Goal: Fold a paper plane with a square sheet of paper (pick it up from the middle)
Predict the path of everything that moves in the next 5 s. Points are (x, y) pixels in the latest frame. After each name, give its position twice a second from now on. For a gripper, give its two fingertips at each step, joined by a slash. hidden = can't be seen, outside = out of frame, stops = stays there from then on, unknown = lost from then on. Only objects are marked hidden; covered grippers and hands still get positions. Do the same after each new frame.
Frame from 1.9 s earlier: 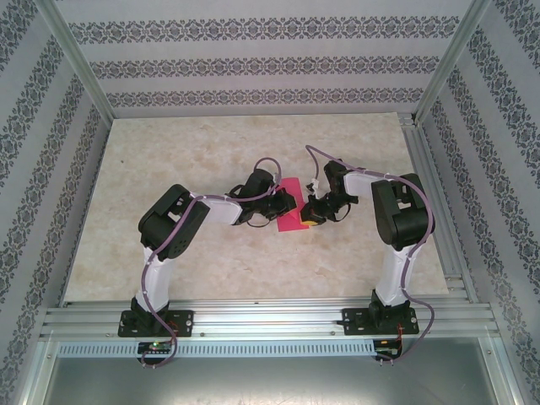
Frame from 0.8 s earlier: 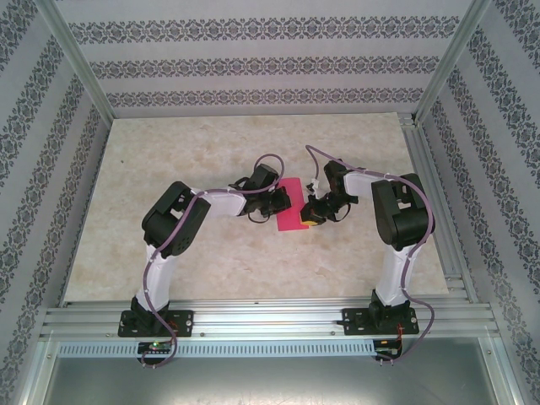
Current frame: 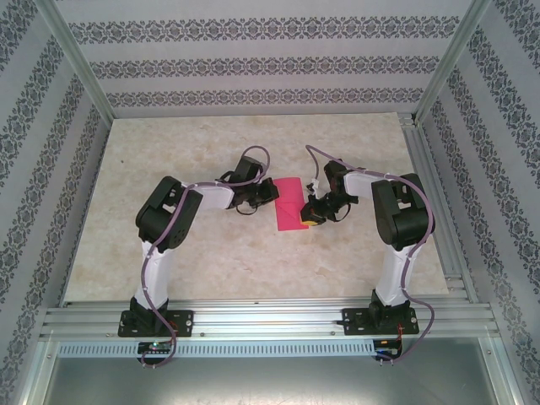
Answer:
robot's left gripper: (276, 196)/(277, 196) (280, 191)/(281, 191) (290, 206)/(291, 205) (289, 207)/(289, 206) (288, 207)/(289, 206) (288, 206)/(289, 206) (289, 206)/(289, 206) (289, 205)/(290, 204) (289, 204)/(290, 204) (289, 198)/(297, 194) (288, 195)/(292, 193)
robot's right gripper: (301, 223)/(301, 223) (301, 223)/(301, 223) (301, 223)/(301, 223) (299, 219)/(300, 219) (289, 214)/(290, 214) (292, 220)/(292, 220) (299, 224)/(300, 224) (302, 222)/(303, 222) (304, 230)/(305, 230) (309, 209)/(315, 213) (302, 210)/(310, 215)

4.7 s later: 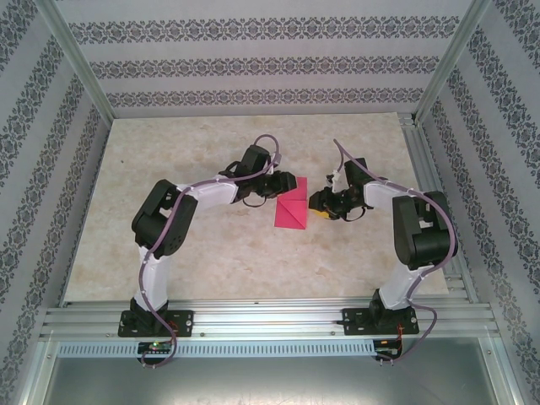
pink folded paper: (292, 202) (292, 202) (291, 202) (290, 202) (300, 194) (292, 192) (266, 224) stops
robot's left gripper: (289, 190)/(296, 186) (288, 197)/(292, 195) (288, 204)/(290, 203) (288, 206)/(289, 205) (278, 188)/(283, 184) (217, 176)/(223, 170) (193, 180)/(197, 173) (216, 183)/(219, 178) (248, 202)/(252, 199) (253, 204)/(256, 201) (254, 202)/(258, 200)
robot's right gripper: (307, 208)/(314, 213) (301, 209)/(307, 213) (297, 209)/(302, 212) (297, 208)/(300, 209) (304, 204)/(304, 204) (297, 201)/(297, 200) (265, 237)/(269, 231) (274, 231)/(277, 230) (276, 247)/(276, 247) (279, 251)/(280, 251) (279, 247)/(281, 247)

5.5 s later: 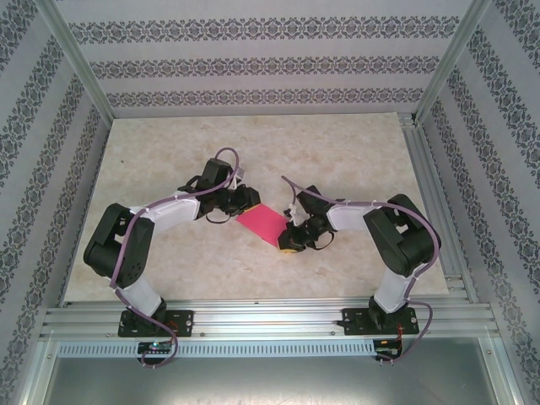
robot's left gripper: (257, 206)/(261, 203) (246, 212)/(256, 205) (247, 226)/(258, 217) (256, 214)/(266, 207) (257, 210)/(263, 206) (257, 214)/(262, 211) stops
robot's right gripper: (278, 251)/(279, 251) (264, 230)/(267, 232) (292, 221)/(300, 223) (290, 221)/(300, 222) (286, 213)/(297, 213) (280, 218)/(290, 218) (278, 223)/(287, 222) (289, 226)/(300, 226) (288, 236)/(300, 239) (282, 237)/(293, 245) (281, 236)/(290, 245)

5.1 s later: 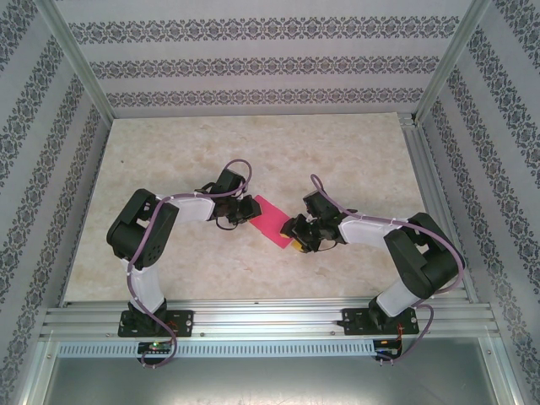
robot's left gripper: (256, 216)/(260, 215) (256, 216)/(260, 215) (256, 217)/(260, 215) (256, 217)/(260, 215) (256, 217)/(260, 215) (258, 216)/(264, 213) (261, 216)/(267, 212) (266, 208)/(272, 205) (270, 211)/(278, 207) (269, 214)/(277, 210) (272, 212)/(282, 207)
robot's right gripper: (281, 236)/(290, 245) (278, 230)/(286, 238) (284, 221)/(293, 230) (290, 219)/(294, 222) (284, 214)/(288, 215) (273, 225)/(283, 227) (290, 218)/(300, 222) (297, 226)/(306, 232) (290, 222)/(299, 228) (296, 226)/(305, 234) (289, 219)/(297, 227)

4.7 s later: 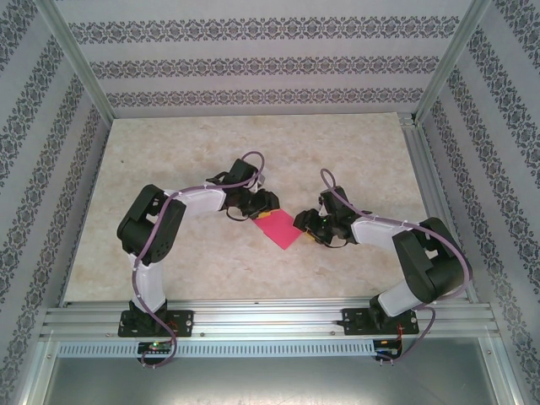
robot's left gripper: (270, 214)/(278, 209) (272, 215)/(282, 209) (275, 216)/(286, 209) (282, 220)/(294, 211) (283, 219)/(295, 212) (283, 221)/(288, 218) (284, 221)/(285, 221) (277, 220)/(277, 220) (272, 220)/(273, 220) stops
robot's right gripper: (294, 226)/(304, 234) (285, 220)/(294, 226) (281, 223)/(290, 228) (283, 223)/(292, 228) (280, 222)/(287, 227) (279, 222)/(286, 227) (281, 224)/(289, 229) (284, 226)/(292, 230) (277, 227)/(281, 228) (271, 234)/(274, 236) (275, 231)/(277, 233)

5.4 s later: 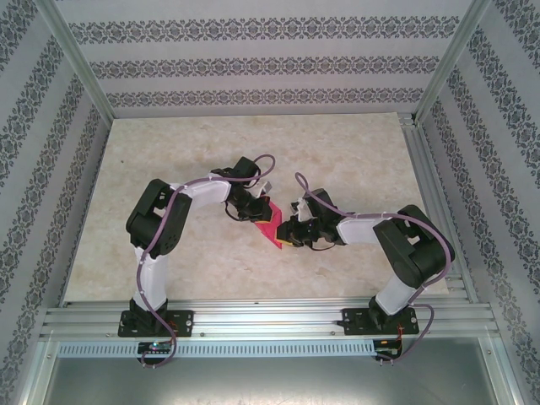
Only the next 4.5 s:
robot's right gripper: (274, 238)/(277, 240) (274, 242)/(277, 244) (273, 244)/(277, 246) (275, 243)/(278, 245) (275, 246)/(278, 247) (274, 228)/(277, 230) (277, 232)/(280, 234) (277, 224)/(280, 226) (277, 213)/(280, 215) (277, 216)/(281, 218)

